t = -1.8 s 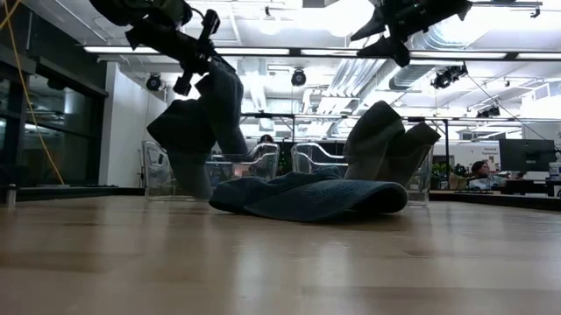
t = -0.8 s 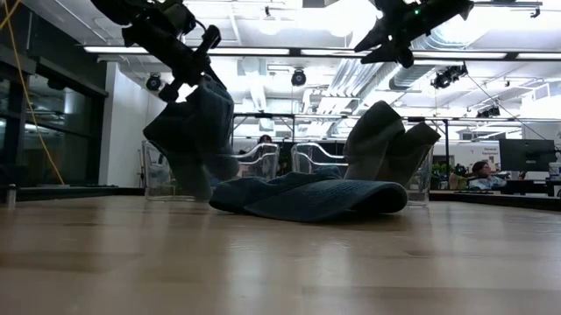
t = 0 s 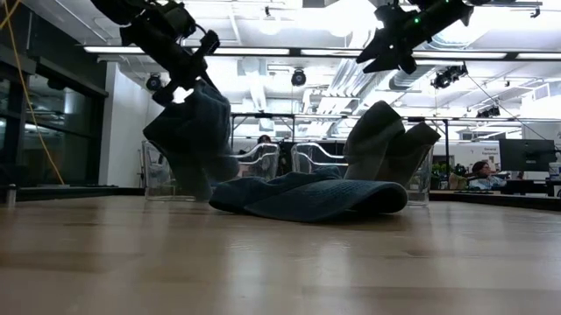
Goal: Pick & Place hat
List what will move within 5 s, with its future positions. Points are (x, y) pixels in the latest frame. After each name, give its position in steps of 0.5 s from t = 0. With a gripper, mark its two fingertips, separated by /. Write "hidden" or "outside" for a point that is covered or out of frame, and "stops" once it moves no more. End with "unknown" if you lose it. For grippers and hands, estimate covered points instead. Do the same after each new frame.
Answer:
robot's left gripper: (219, 94)/(219, 94) (210, 105)/(210, 105) (212, 105)/(212, 105) (216, 99)/(216, 99) (218, 93)/(218, 93) (218, 92)/(218, 91) (218, 86)/(218, 86) (216, 89)/(216, 89) (211, 101)/(211, 100) (209, 104)/(216, 98) (213, 89)/(219, 78)
robot's right gripper: (356, 62)/(363, 71) (356, 61)/(362, 70) (345, 65)/(348, 76) (291, 63)/(290, 76) (251, 80)/(253, 94) (260, 107)/(267, 115) (264, 113)/(271, 121) (274, 121)/(280, 128) (284, 121)/(290, 129) (285, 122)/(290, 130) (290, 126)/(295, 133)

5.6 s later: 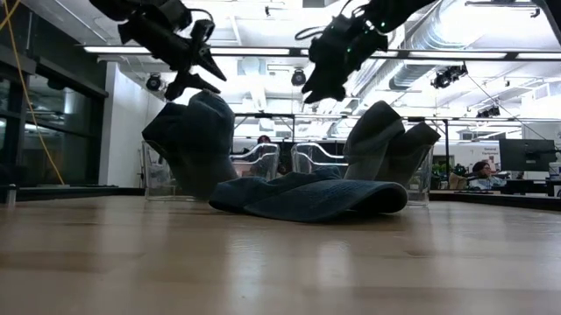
blue denim baseball cap: (308, 196) (308, 196) (308, 196) (308, 196) (308, 196) (306, 196) (304, 196) (299, 194) (288, 184) (271, 151) (265, 81)
robot's left gripper: (220, 89)/(225, 79) (227, 60)/(232, 49) (230, 47)/(238, 33) (233, 69)/(239, 54) (256, 111)/(262, 97) (273, 141)/(281, 128) (276, 151)/(285, 140) (276, 150)/(285, 137) (281, 141)/(289, 123) (315, 15)/outside outside
robot's right gripper: (304, 91)/(306, 101) (332, 64)/(330, 76) (359, 64)/(353, 82) (424, 54)/(405, 71) (440, 107)/(407, 109) (424, 178)/(394, 161) (390, 207)/(369, 184) (379, 201)/(363, 180) (359, 170)/(358, 168) (337, 126)/(337, 125) (328, 29)/(328, 28)

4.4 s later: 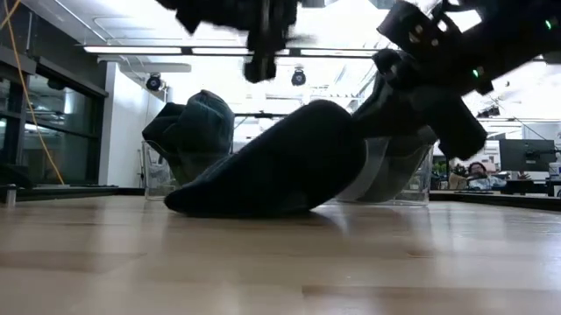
blue denim baseball cap: (273, 164) (259, 98) (287, 25) (292, 3) (285, 3) (285, 5) (285, 5) (283, 3) (280, 1) stops
robot's left gripper: (313, 41)/(317, 14) outside outside (249, 11)/outside (257, 24)/(259, 6) (261, 0)/outside outside outside outside outside outside
robot's right gripper: (340, 136)/(340, 136) (325, 46)/(325, 45) outside outside outside outside outside outside outside outside outside

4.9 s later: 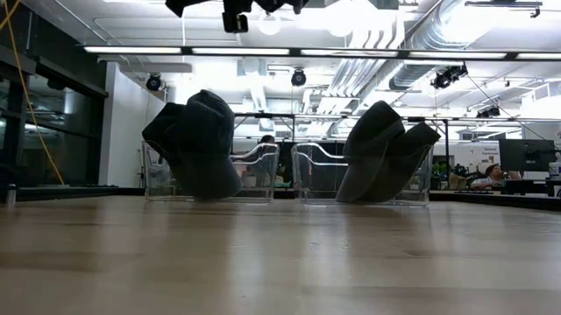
blue denim baseball cap: (279, 1) (279, 0) hidden hidden (296, 2) (279, 3) (286, 8) (274, 27) (257, 49) (240, 74) (245, 89)
robot's left gripper: outside outside outside outside outside outside outside outside (261, 10)/(261, 8) (252, 35)/(252, 34) (257, 55)/(258, 54)
robot's right gripper: outside outside outside outside outside outside outside outside outside (410, 1)/(416, 14) (415, 48)/(423, 55)

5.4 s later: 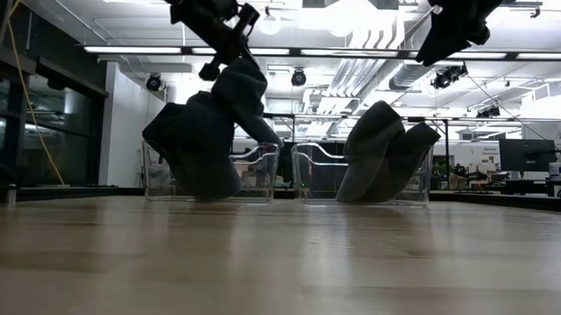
blue denim baseball cap: (245, 101) (236, 108) (232, 119) (241, 141) (244, 145) stops
robot's left gripper: (256, 70)/(257, 69) (240, 60)/(241, 60) (249, 82)/(250, 81) (260, 109)/(261, 109) (261, 113)/(264, 111) (256, 109)/(268, 102) (253, 77)/(263, 71) (261, 60)/(269, 52) (281, 43)/(287, 33) (291, 51)/(297, 37) (210, 41)/(215, 26)
robot's right gripper: (418, 62)/(424, 65) (417, 68)/(423, 70) (415, 69)/(420, 71) (415, 69)/(420, 71) (415, 69)/(419, 71) (415, 68)/(417, 72) (410, 60)/(410, 67) (412, 52)/(411, 62) (410, 51)/(408, 63) (409, 45)/(407, 59) (409, 42)/(408, 58)

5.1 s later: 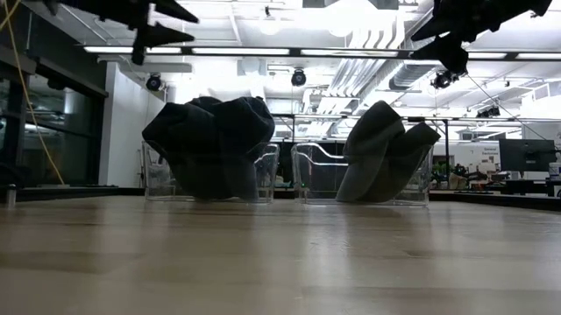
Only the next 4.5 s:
robot's left gripper: (196, 37)/(200, 21) (180, 62)/(183, 47) (174, 73)/(176, 58) (166, 62)/(166, 46) (157, 51)/(157, 35) (149, 49)/(147, 32) (151, 95)/(152, 83) (152, 99)/(152, 87) stops
robot's right gripper: (411, 40)/(410, 55) (419, 41)/(418, 56) (430, 45)/(429, 61) (438, 40)/(434, 58) (457, 35)/(452, 54) (466, 22)/(460, 42) (463, 22)/(456, 42) outside/(456, 12) outside outside/(454, 16)

